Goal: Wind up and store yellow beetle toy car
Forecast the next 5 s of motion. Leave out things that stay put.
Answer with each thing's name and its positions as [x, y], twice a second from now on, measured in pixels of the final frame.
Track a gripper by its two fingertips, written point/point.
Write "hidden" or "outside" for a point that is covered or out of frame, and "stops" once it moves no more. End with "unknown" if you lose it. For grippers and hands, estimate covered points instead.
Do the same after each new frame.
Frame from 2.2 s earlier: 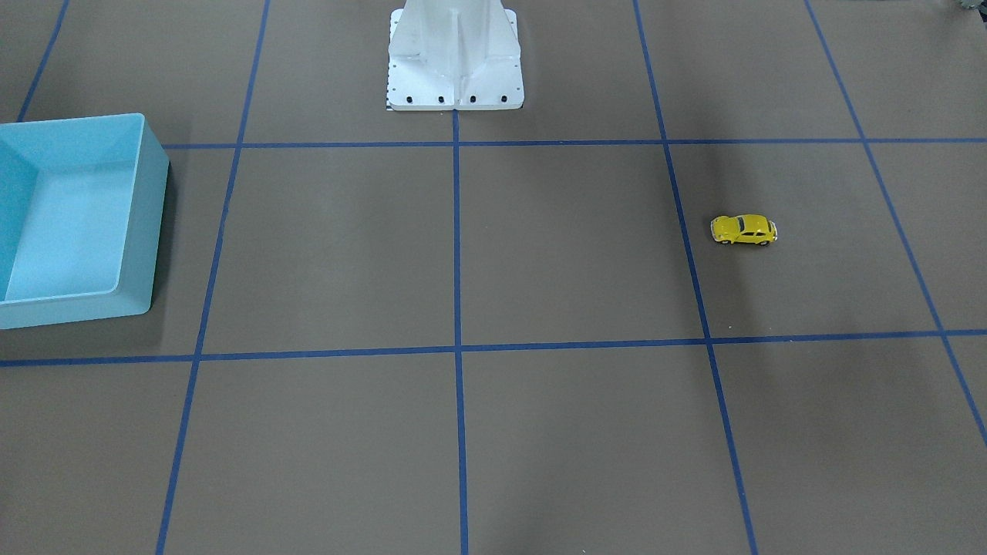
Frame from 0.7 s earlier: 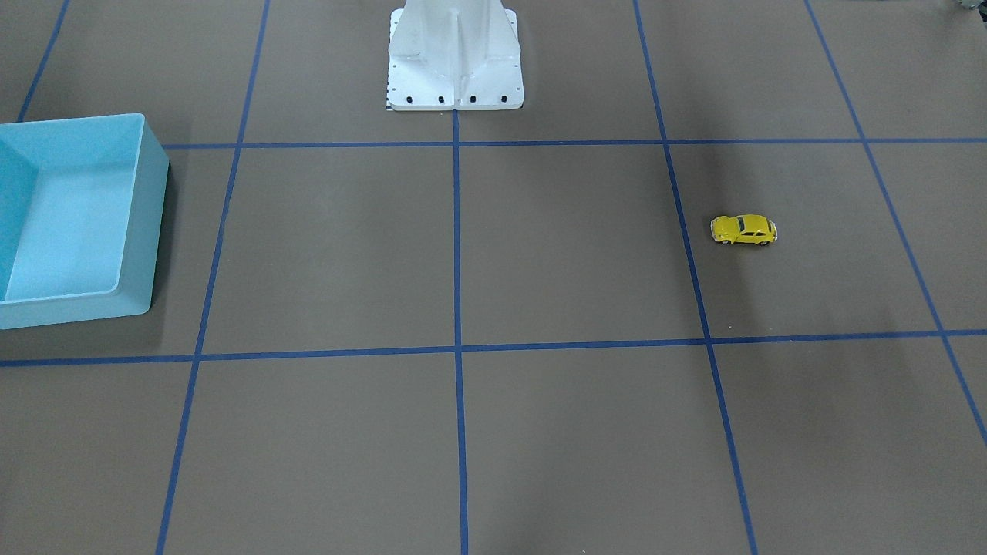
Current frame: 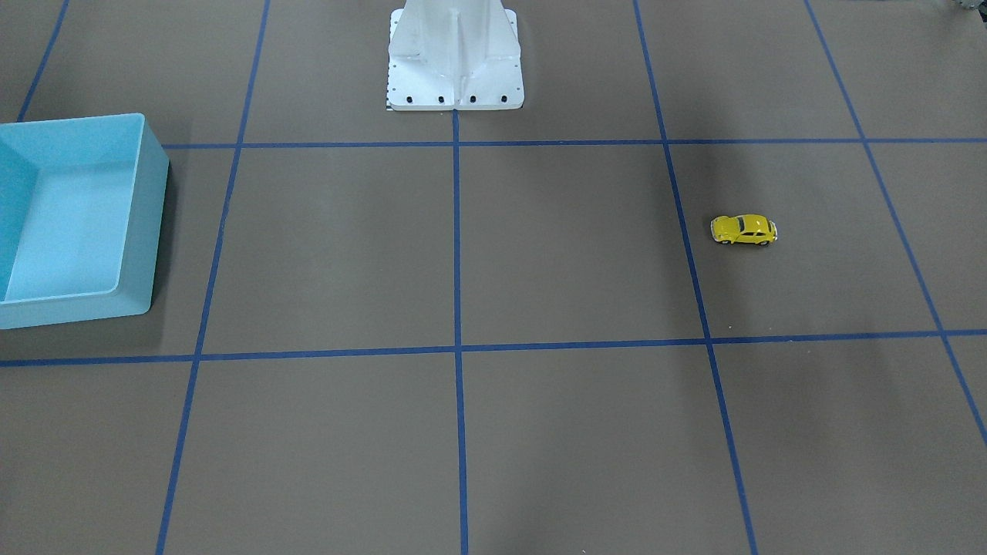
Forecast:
robot's left gripper: outside outside/[977, 177] [959, 199]/[905, 173] [862, 201]/[818, 164] [801, 198]/[765, 159] [769, 188]/[743, 150] [773, 198]/[758, 162] [790, 217]/[770, 181] [768, 228]/[750, 190] [758, 224]/[744, 185] [763, 229]/[751, 189]

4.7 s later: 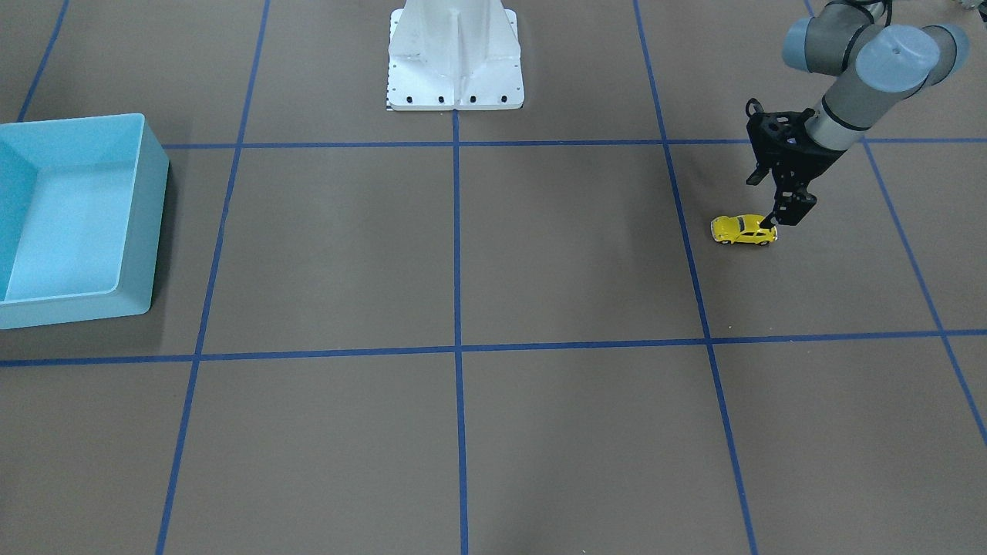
yellow beetle toy car: [743, 230] [743, 230] [743, 230] [743, 230] [743, 230] [743, 230] [743, 231] [743, 231] [714, 234] [673, 238] [632, 243]
robot's left gripper: [761, 227]/[749, 187] [764, 234]/[752, 194] [759, 245]/[747, 205] [758, 246]/[747, 206] [754, 243]/[744, 206] [751, 244]/[742, 208] [749, 245]/[740, 211] [745, 242]/[739, 221] [738, 245]/[732, 225] [673, 251]/[668, 230] [628, 259]/[626, 238]

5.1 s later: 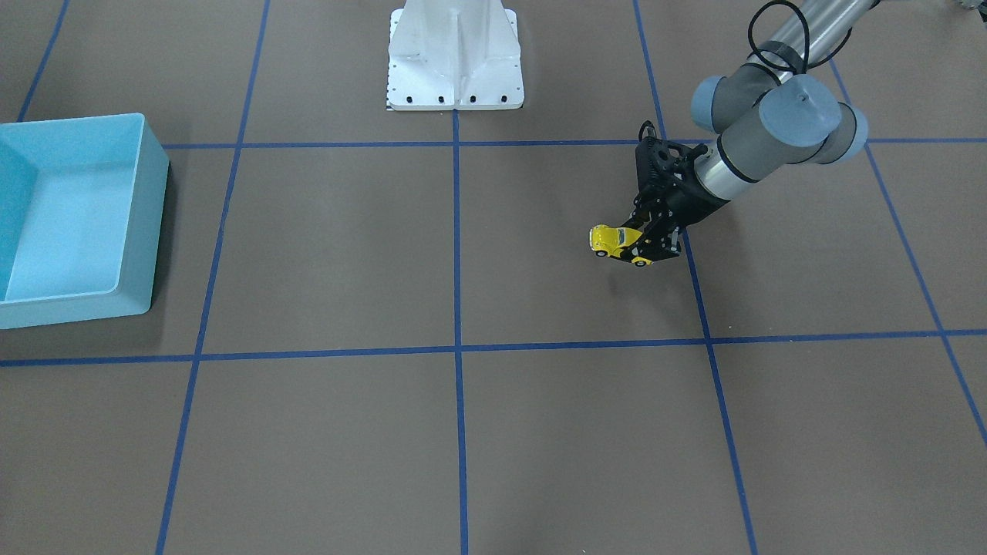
yellow beetle toy car: [622, 244] [626, 246] [631, 248] [636, 250] [645, 251] [654, 253] [660, 253] [664, 252] [666, 251] [642, 249] [551, 245]
robot's left gripper: [624, 257]/[622, 235] [618, 256]/[617, 234] [625, 261]/[624, 239] [635, 263]/[633, 242] [644, 263]/[642, 242] [654, 264]/[652, 242] [661, 265]/[658, 244] [665, 264]/[662, 243] [668, 263]/[665, 242] [674, 268]/[669, 231] [678, 270]/[671, 226]

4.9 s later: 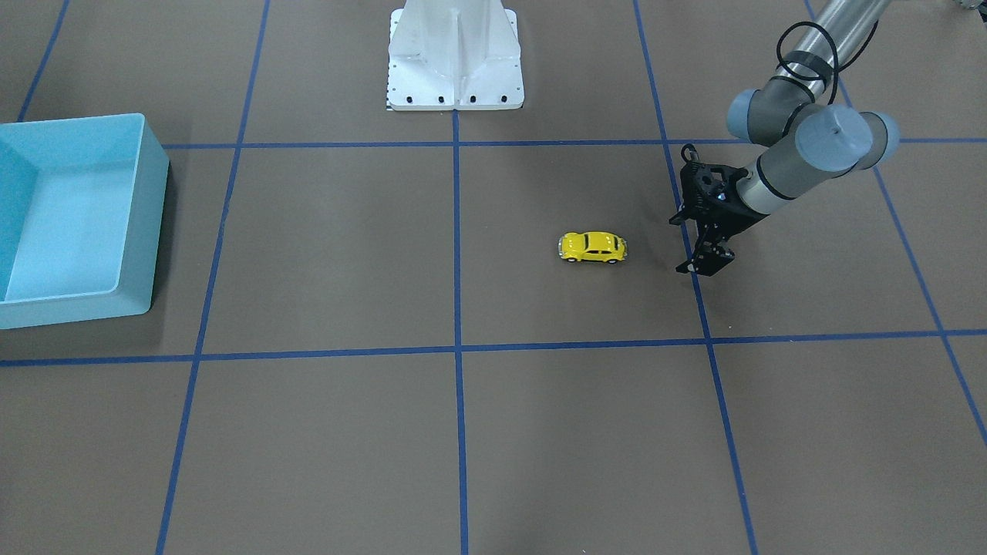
yellow beetle toy car: [592, 247] [452, 242] [400, 241] [356, 239] stops
robot's left gripper: [678, 270]/[671, 226] [687, 270]/[679, 226] [714, 272]/[702, 227] [794, 256]/[769, 210] [938, 238]/[889, 201] outside outside outside outside outside outside
robot's right gripper: outside outside outside outside outside outside outside [18, 246]/outside [134, 230]/[76, 281] [251, 218]/[224, 271] [300, 227]/[291, 277]

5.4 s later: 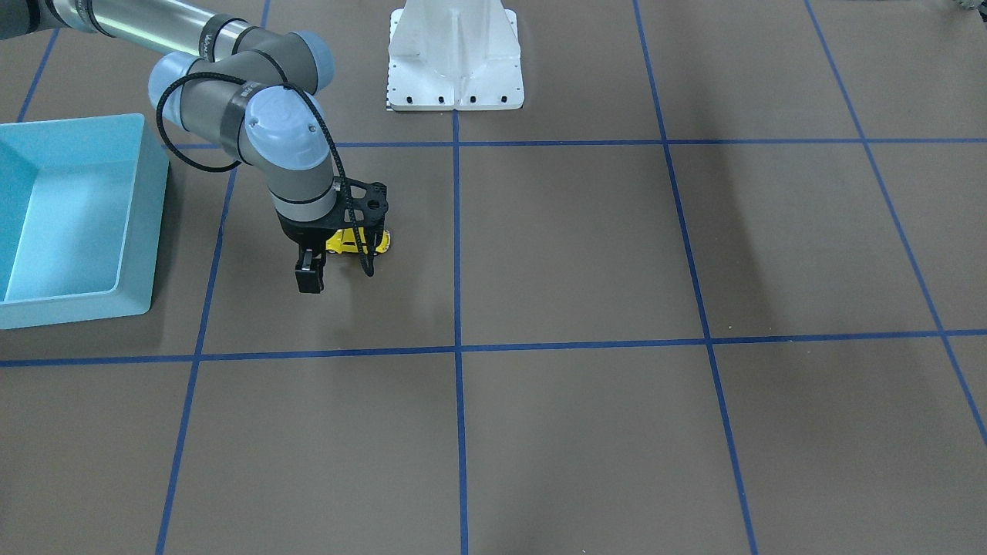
yellow beetle toy car: [356, 239] [356, 239] [356, 239] [356, 239] [356, 239] [356, 239] [343, 238] [323, 236] [287, 233] [185, 223] [83, 213]
robot's right gripper: [324, 236]/[317, 286] [341, 224]/[338, 271] [341, 204]/[336, 248] [334, 200]/[329, 244] [331, 206]/[326, 250] [326, 216]/[320, 261] [334, 229]/[330, 264] [335, 232]/[331, 257] [260, 226]/[251, 254] [109, 228]/[90, 260] [1, 194]/outside

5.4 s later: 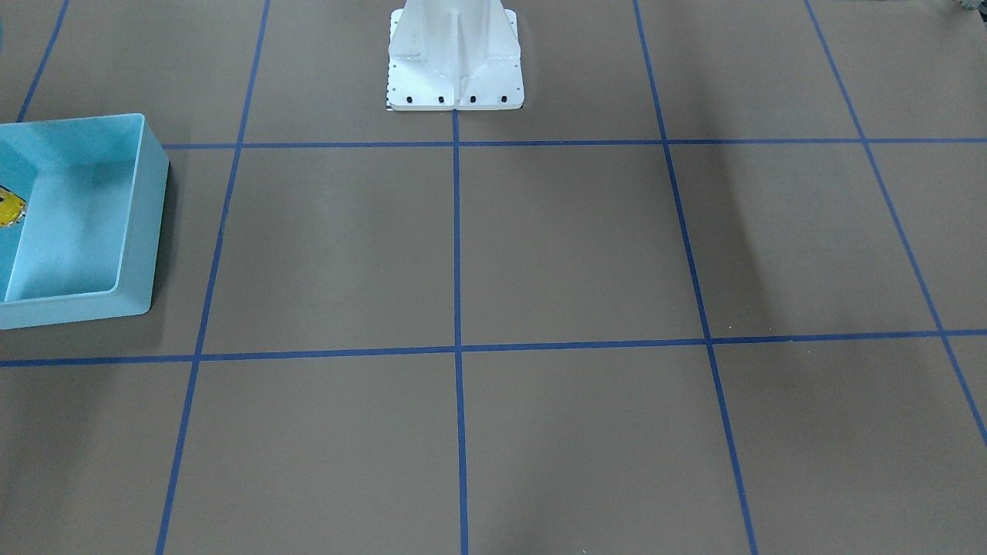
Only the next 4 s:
yellow beetle toy car: [3, 205] [21, 232] [38, 256] [48, 256] stops

